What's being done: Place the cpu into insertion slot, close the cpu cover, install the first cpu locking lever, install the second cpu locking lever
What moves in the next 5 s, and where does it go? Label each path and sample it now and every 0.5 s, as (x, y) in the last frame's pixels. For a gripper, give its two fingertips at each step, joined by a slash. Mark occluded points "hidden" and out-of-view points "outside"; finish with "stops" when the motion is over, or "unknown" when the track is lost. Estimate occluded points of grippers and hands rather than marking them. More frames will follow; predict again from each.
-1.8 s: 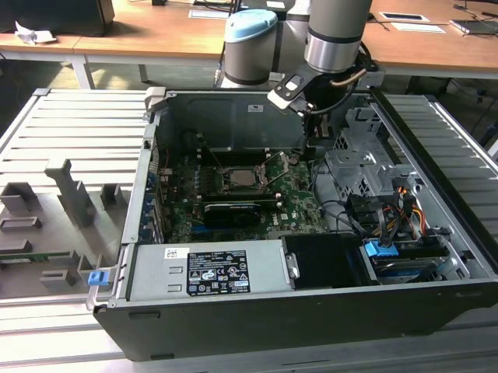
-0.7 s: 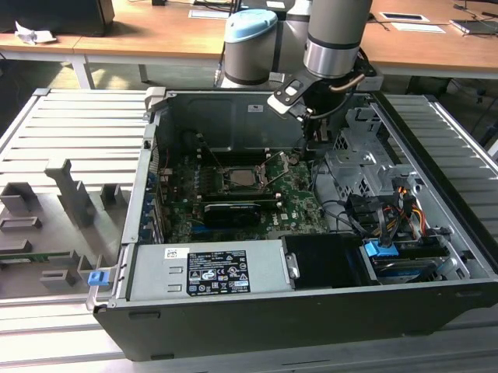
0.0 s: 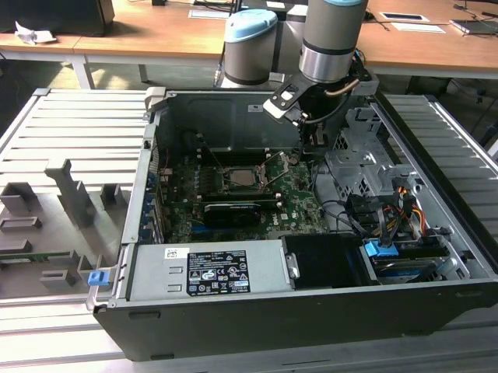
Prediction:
metal CPU socket cover: (274, 169) (274, 169) (273, 169) (270, 168) (268, 167) (267, 167) (265, 167) (264, 166) stops
gripper: (304, 162)/(304, 161) (296, 162)/(296, 162) (292, 163)/(292, 163) (286, 163)/(286, 163) (281, 163)/(281, 163) (278, 163)/(278, 163) (277, 163)/(277, 163) (274, 163)/(274, 163) (273, 163)/(273, 163) stops

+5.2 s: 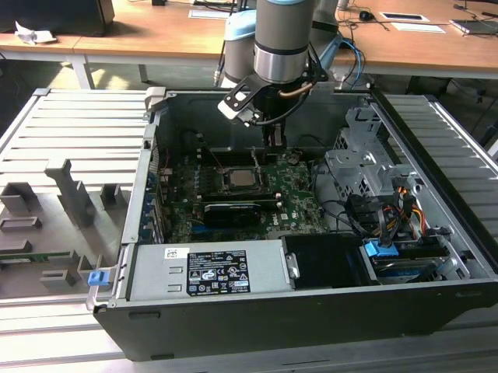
metal CPU socket cover: (258, 166) (247, 175) (243, 178) stops
gripper: (269, 163)/(268, 163) (264, 164)/(264, 164) (262, 165)/(262, 164) (260, 165)/(260, 165) (258, 166)/(258, 166) (256, 166)/(256, 166) (255, 167)/(255, 166) (253, 167)/(253, 167) (249, 169)/(249, 169) (245, 169)/(245, 169) (243, 169)/(243, 169)

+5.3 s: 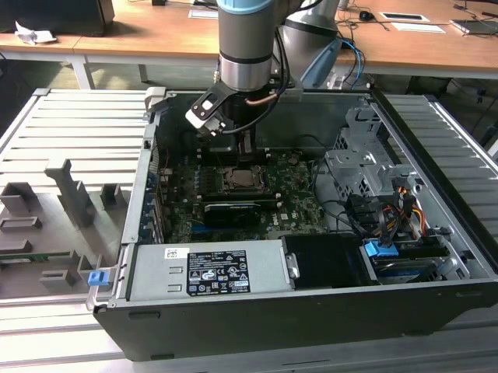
gripper: (243, 169)/(243, 169) (241, 169)/(241, 169) (241, 168)/(241, 168) (241, 168)/(241, 167) (241, 167)/(241, 167) (241, 166)/(241, 166) (241, 165)/(241, 165) (241, 164)/(241, 164) (241, 162)/(241, 162) (242, 158)/(241, 158) (242, 157)/(242, 157)

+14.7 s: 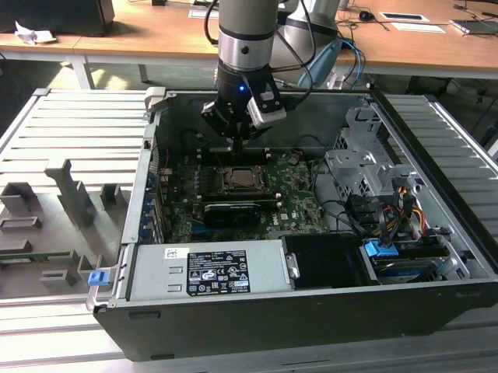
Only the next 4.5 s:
gripper: (236, 155)/(236, 155) (236, 155)/(235, 155) (236, 155)/(235, 155) (229, 156)/(228, 156) (217, 156)/(217, 156) (212, 157)/(211, 157) (211, 158)/(210, 158) (209, 159)/(209, 159) (207, 158)/(207, 158) (205, 155)/(205, 155)

